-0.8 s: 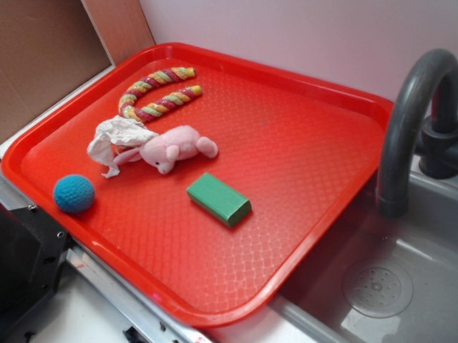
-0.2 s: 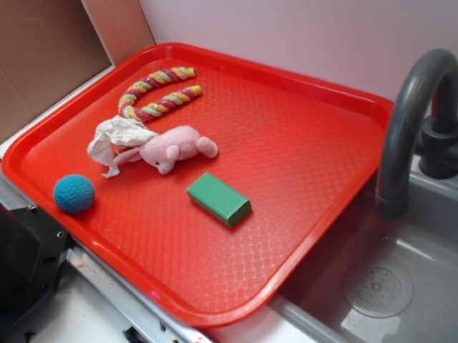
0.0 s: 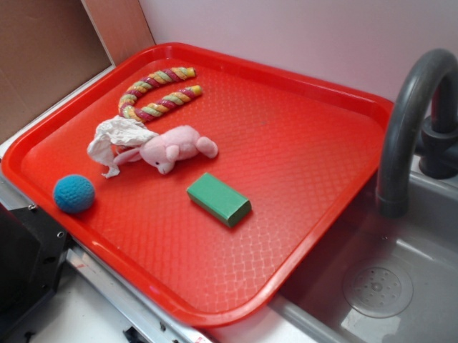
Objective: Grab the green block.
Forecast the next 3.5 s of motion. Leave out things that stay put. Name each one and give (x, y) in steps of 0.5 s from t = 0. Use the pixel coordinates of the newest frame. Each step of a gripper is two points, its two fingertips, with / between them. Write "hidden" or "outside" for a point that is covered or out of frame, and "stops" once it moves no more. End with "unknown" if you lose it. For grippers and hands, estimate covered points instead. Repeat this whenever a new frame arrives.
green block: (219, 199) (219, 199) (219, 199) (219, 199) (219, 199) (228, 193) (224, 196) (192, 133)
robot's right gripper: outside/(7, 42) (98, 20)/(77, 65) (175, 62)/(127, 108) (216, 119)/(160, 157) (240, 174)/(189, 210) (261, 191)/(219, 225) (253, 201)/(220, 229) (218, 135)/(201, 169)

